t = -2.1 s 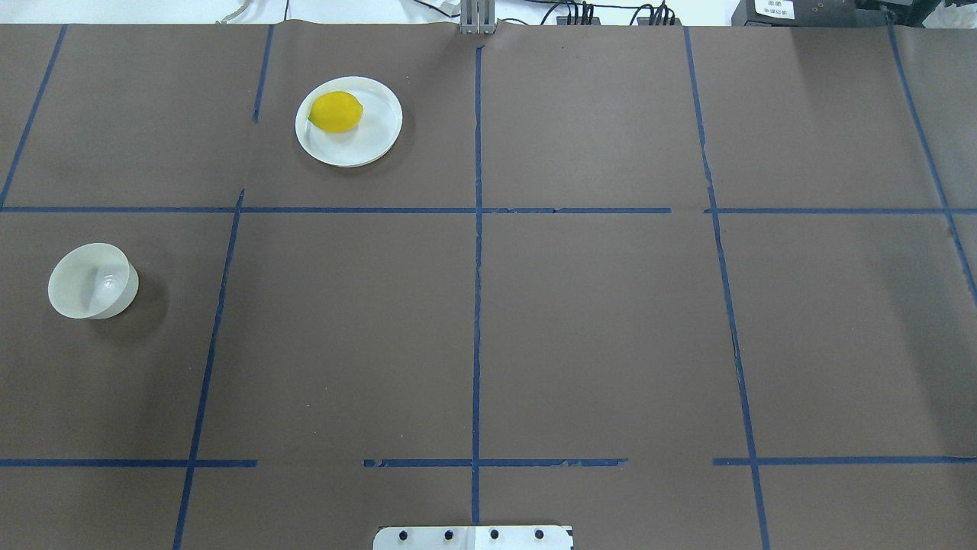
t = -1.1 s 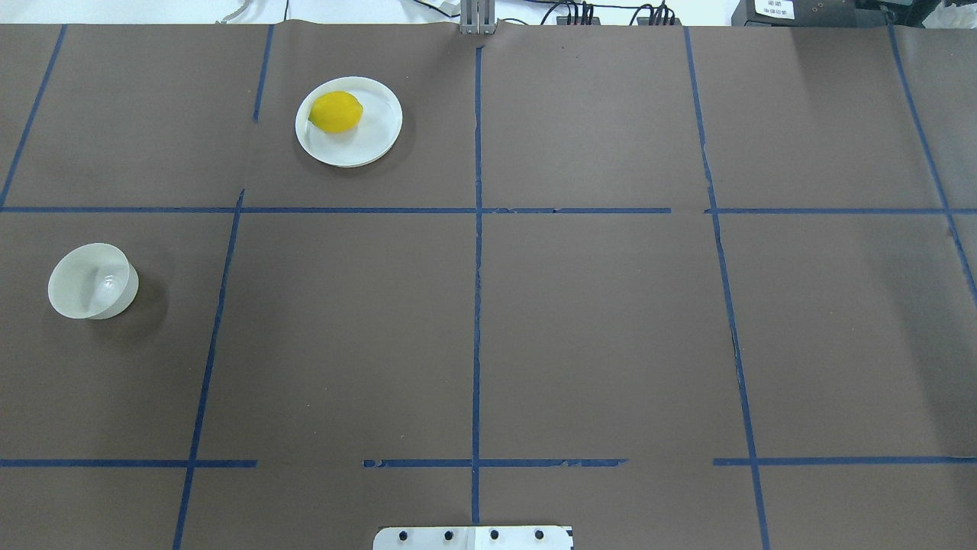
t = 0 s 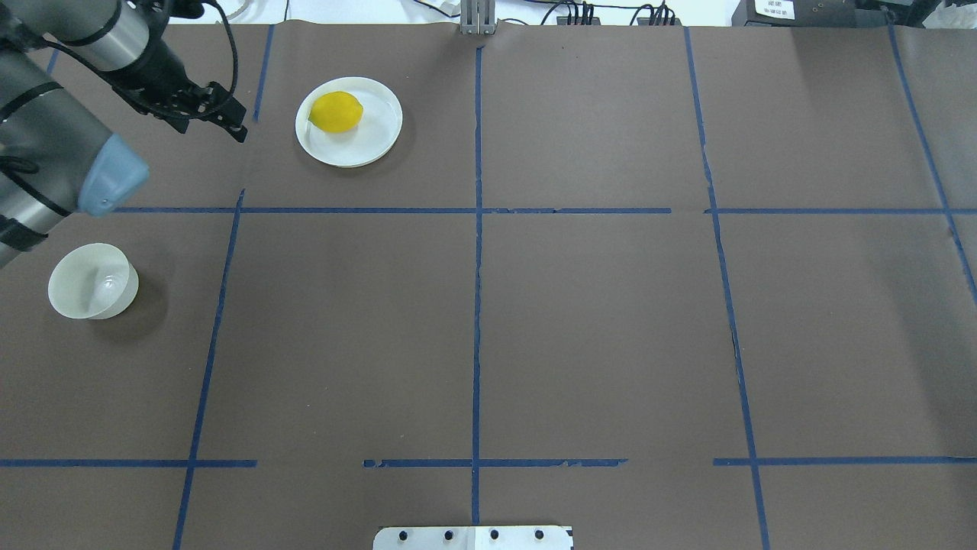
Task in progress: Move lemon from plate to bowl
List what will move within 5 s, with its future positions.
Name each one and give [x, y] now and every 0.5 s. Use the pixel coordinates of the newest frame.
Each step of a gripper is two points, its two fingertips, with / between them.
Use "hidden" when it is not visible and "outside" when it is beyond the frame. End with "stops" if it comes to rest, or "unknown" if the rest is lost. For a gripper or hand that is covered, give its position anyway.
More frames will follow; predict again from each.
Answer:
yellow lemon: [336, 112] [336, 112] [336, 112] [336, 112] [336, 112] [336, 112] [336, 112] [312, 89] [282, 66] [184, 63] [108, 106]
robot's left gripper: [185, 125]/[237, 133] [253, 97]/[302, 107] [286, 80]/[325, 103] [309, 66]/[337, 100] [316, 65]/[332, 106] [324, 84]/[337, 125] [328, 94]/[341, 135] [330, 96]/[341, 124] [277, 65]/[291, 90] [158, 63]/[184, 81] [59, 145]/[93, 152]

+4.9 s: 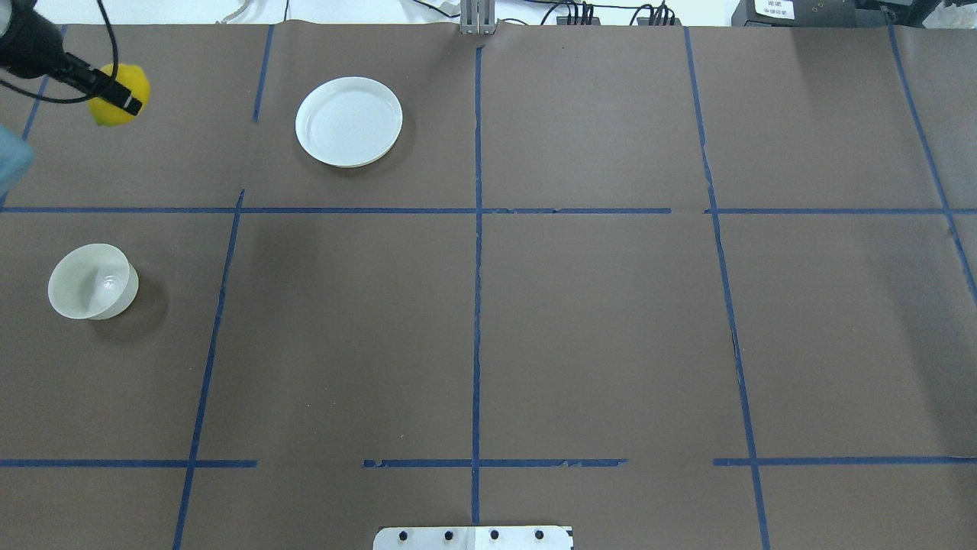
yellow lemon: [119, 95] [60, 172] [81, 248] [77, 268] [85, 275] [97, 281] stops
robot's left gripper: [70, 133]/[104, 142] [54, 211]/[92, 210] [63, 265]/[101, 264] [60, 277]/[97, 276] [53, 273]/[105, 274] [27, 208]/[78, 223] outside outside outside stops

